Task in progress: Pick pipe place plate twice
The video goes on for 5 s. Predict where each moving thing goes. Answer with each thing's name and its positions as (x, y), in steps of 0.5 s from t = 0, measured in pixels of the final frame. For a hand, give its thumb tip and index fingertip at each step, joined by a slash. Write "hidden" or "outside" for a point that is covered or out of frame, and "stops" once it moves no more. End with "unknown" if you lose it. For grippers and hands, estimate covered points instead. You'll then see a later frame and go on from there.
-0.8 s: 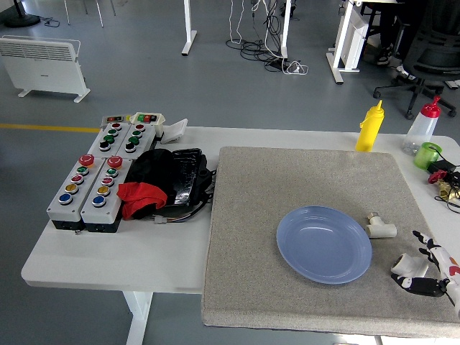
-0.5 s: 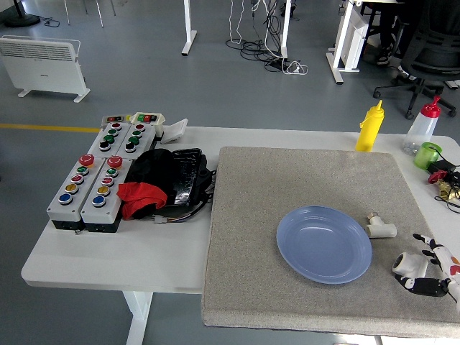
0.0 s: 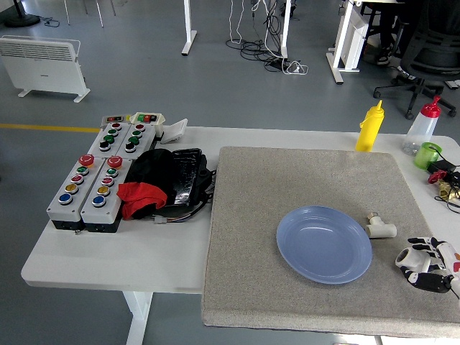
white tee pipe fitting with wide socket: (414, 262) (406, 236) (351, 224) (343, 236) (339, 244) stops
white tee pipe fitting with metal threaded end: (379, 227) (379, 227) (379, 227) (379, 227) (379, 227) (379, 227) (379, 227) (379, 227) (381, 227) (383, 222) (367, 212)
right robot hand: (401, 268)/(408, 240) (394, 243)/(399, 217) (341, 234)/(341, 207) (337, 247)/(335, 207) (346, 242)/(346, 195) (368, 226)/(367, 186) (375, 234)/(367, 201) (376, 238)/(364, 211) (377, 237)/(366, 219) (379, 232)/(368, 217) (363, 223)/(351, 208)

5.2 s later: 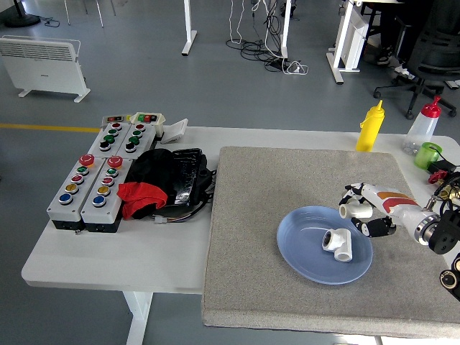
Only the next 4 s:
white tee pipe fitting with metal threaded end: (355, 208) (311, 234) (305, 247) (303, 252) stops
right robot hand: (352, 219)/(340, 204) (311, 247)/(295, 233) (308, 257)/(287, 232) (311, 247)/(289, 210) (334, 208)/(323, 172) (380, 184)/(384, 156) (419, 204)/(432, 184) (438, 216)/(453, 198) (446, 219)/(459, 201)

